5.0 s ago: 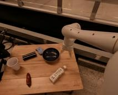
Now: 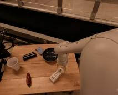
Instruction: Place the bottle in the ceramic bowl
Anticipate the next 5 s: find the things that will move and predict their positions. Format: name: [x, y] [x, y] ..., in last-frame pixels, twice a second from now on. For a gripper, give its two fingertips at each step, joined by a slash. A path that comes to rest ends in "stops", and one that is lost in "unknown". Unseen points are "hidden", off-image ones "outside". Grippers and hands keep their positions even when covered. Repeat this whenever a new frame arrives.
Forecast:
white labeled bottle: [57, 75] [56, 73] [54, 71] [52, 69] [51, 67] [49, 65] [47, 63] [46, 61] [44, 59] [42, 57] [41, 55]
robot's right gripper: [57, 68]/[67, 71] [57, 69]/[67, 72] [54, 69]/[64, 72] [54, 71]/[64, 74] [56, 72]/[61, 73] [58, 70]/[59, 70] [57, 63]/[57, 63] [55, 58]/[55, 58] [50, 56]/[51, 56] [47, 55]/[48, 55] [43, 54]/[43, 54]

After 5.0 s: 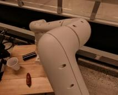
white labeled bottle: [41, 55] [41, 55] [42, 55] [43, 55] [44, 55] [45, 55] [46, 55] [46, 55] [47, 55] [48, 54] [48, 52]
robot's right gripper: [43, 54]/[43, 54] [41, 53]/[42, 53] [49, 48]/[50, 48] [51, 49]/[52, 49] [50, 51]/[51, 51] [50, 52]/[51, 52] [50, 53]/[51, 53] [50, 53]/[51, 54] [49, 53]/[49, 54] [49, 52]/[50, 53] [51, 49]/[52, 50]

